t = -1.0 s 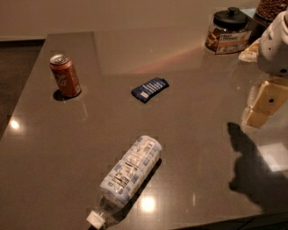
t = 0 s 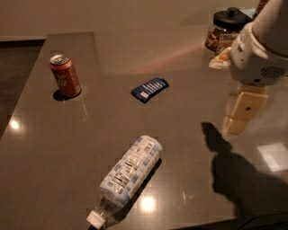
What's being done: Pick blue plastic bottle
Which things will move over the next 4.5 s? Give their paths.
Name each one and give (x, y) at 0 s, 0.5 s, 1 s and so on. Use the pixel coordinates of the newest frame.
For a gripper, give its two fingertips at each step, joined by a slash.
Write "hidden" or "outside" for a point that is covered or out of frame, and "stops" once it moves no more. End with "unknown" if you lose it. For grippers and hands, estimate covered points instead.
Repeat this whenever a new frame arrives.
plastic water bottle with blue label: (127, 178) (127, 178) (127, 178) (127, 178) (127, 178) (127, 178) (130, 177) (136, 167) (146, 140) (148, 126)
robot gripper: (210, 66)/(230, 138) (171, 81)/(209, 154) (145, 97)/(196, 173) (118, 121)/(179, 193) (102, 138)/(169, 204) (99, 150)/(163, 208) (110, 159)/(154, 198) (123, 153)/(151, 180) (134, 125)/(158, 155) (137, 108)/(162, 142)

